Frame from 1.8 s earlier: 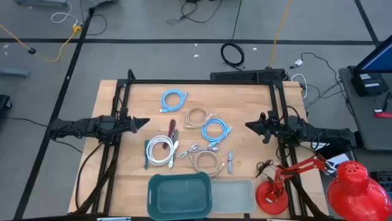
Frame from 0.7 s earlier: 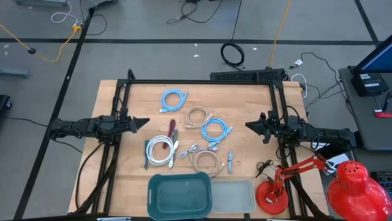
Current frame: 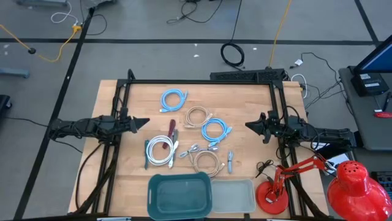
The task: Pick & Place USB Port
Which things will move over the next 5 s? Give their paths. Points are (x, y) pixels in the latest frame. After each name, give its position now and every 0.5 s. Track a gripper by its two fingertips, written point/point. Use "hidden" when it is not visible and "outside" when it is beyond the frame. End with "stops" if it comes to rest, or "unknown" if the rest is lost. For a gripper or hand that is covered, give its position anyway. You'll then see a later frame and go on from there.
robot's left gripper: (150, 119)/(150, 119) (150, 119)/(150, 119) (150, 119)/(150, 119) (139, 97)/(138, 96) (146, 96)/(146, 96) (155, 85)/(155, 85) (157, 87)/(157, 87) (158, 93)/(158, 94) (160, 99)/(160, 100) (160, 102)/(161, 102) (161, 106)/(162, 106)
robot's right gripper: (245, 125)/(245, 125) (249, 111)/(249, 111) (251, 108)/(251, 108) (261, 99)/(261, 99) (268, 94)/(268, 94) (252, 97)/(252, 96) (212, 113)/(214, 107) (200, 120)/(200, 113) (202, 128)/(202, 121) (197, 126)/(197, 120) (200, 131)/(200, 125)

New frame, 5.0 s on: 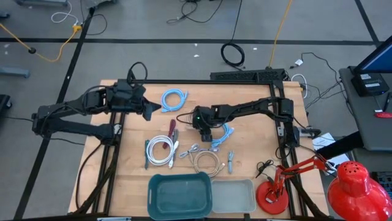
beige coiled cable: (197, 117) hidden (194, 108) (197, 110) (200, 113) stops
robot's left gripper: (161, 106)/(162, 106) (158, 101)/(159, 101) (170, 115)/(170, 115) (177, 115)/(176, 113) (190, 117)/(189, 112) (188, 117)/(187, 112) (189, 116)/(189, 113) (190, 109)/(191, 107) (190, 110)/(192, 108) (203, 115)/(204, 113) (198, 116)/(199, 116)
robot's right gripper: (200, 131)/(200, 125) (197, 126)/(197, 125) (190, 121)/(190, 120) (193, 126)/(193, 124) (195, 129)/(195, 127) stops

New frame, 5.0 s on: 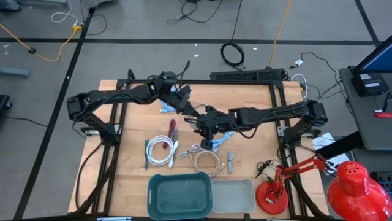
beige coiled cable: (198, 115) (184, 118) (173, 130) (176, 153) (179, 176) (182, 195) (184, 198) (179, 195) (178, 192) stops
robot's left gripper: (198, 116)/(199, 116) (189, 110)/(189, 109) (173, 130)/(173, 130) (185, 165)/(186, 165) (187, 194)/(187, 194) (186, 194)/(190, 194) (184, 198)/(189, 197) (167, 199)/(174, 200) (164, 181)/(171, 185) (157, 155)/(164, 159) (154, 133)/(161, 138)
robot's right gripper: (195, 130)/(195, 129) (191, 131)/(192, 127) (193, 129)/(194, 119) (210, 129)/(211, 119) (215, 129)/(216, 119) (216, 130)/(217, 120) (218, 130)/(219, 121) (218, 131)/(219, 121) (219, 134)/(221, 125) (218, 145)/(219, 136) (213, 145)/(214, 137)

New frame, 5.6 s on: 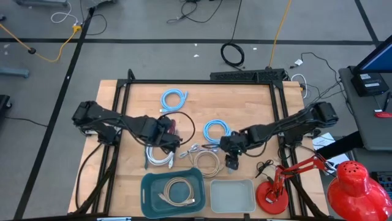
small blue-grey USB cable: (230, 161) hidden hidden hidden hidden (230, 184) (231, 188) (232, 191) stops
beige coiled cable: (207, 163) (207, 163) (207, 163) (202, 160) (201, 159) stops
robot's left gripper: (156, 130)/(162, 136) (158, 131)/(164, 137) (157, 135)/(163, 141) (157, 134)/(163, 140) (159, 130)/(166, 135) (159, 129)/(166, 135) (154, 129)/(161, 135) (154, 130)/(161, 136) (154, 128)/(161, 133) (162, 96)/(168, 102) (165, 109)/(169, 114)
robot's right gripper: (225, 160)/(227, 152) (232, 164)/(227, 157) (232, 163)/(227, 156) (228, 156)/(228, 156) (221, 162)/(221, 162) (236, 184)/(236, 184) (238, 186)/(238, 185) (239, 194)/(238, 191) (230, 188)/(228, 180) (217, 165)/(215, 159) (218, 138)/(218, 132)

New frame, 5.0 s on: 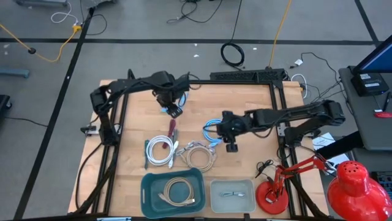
blue coiled cable: (173, 100) (173, 100) (173, 100) (173, 100) (173, 107) (173, 138) (173, 169) (170, 189) (167, 193) stops
robot's left gripper: (165, 109)/(169, 114) (167, 111)/(171, 117) (175, 105)/(179, 111) (175, 105)/(179, 111) (176, 111)/(178, 114) (171, 118)/(172, 119) (162, 185)/(163, 186) (173, 201)/(173, 202) (170, 198)/(173, 202) (178, 185)/(181, 189) (182, 157)/(185, 160)
robot's right gripper: (218, 138)/(218, 132) (223, 127)/(223, 122) (216, 119)/(218, 116) (215, 123)/(217, 120) (213, 126)/(214, 123) (212, 128)/(213, 124) (213, 125)/(214, 121) (214, 132)/(214, 128) (216, 138)/(216, 134) (221, 139)/(220, 135) (222, 147)/(222, 141)

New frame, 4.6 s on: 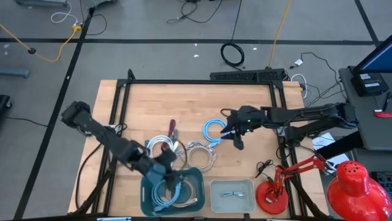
small lavender USB cable: (205, 147) (205, 147) (205, 147) (205, 147) (205, 147) (205, 147) (204, 146) (206, 146) (210, 146) (223, 160) (231, 183)
robot's left gripper: (180, 177)/(184, 180) (181, 157)/(184, 160) (181, 155)/(184, 157) (166, 150)/(170, 152) (161, 148)/(165, 151) (160, 149)/(164, 153) (159, 151)/(163, 155) (157, 150)/(161, 153) (156, 148)/(160, 152) (153, 144)/(157, 148) (150, 142)/(154, 146)
robot's right gripper: (221, 137)/(221, 133) (221, 149)/(221, 143) (211, 150)/(210, 144) (205, 151)/(204, 146) (210, 152)/(210, 148) (213, 149)/(213, 145) (213, 152)/(213, 149) (213, 150)/(213, 150) (218, 149)/(218, 149) (230, 156)/(230, 156) (244, 185)/(244, 185)

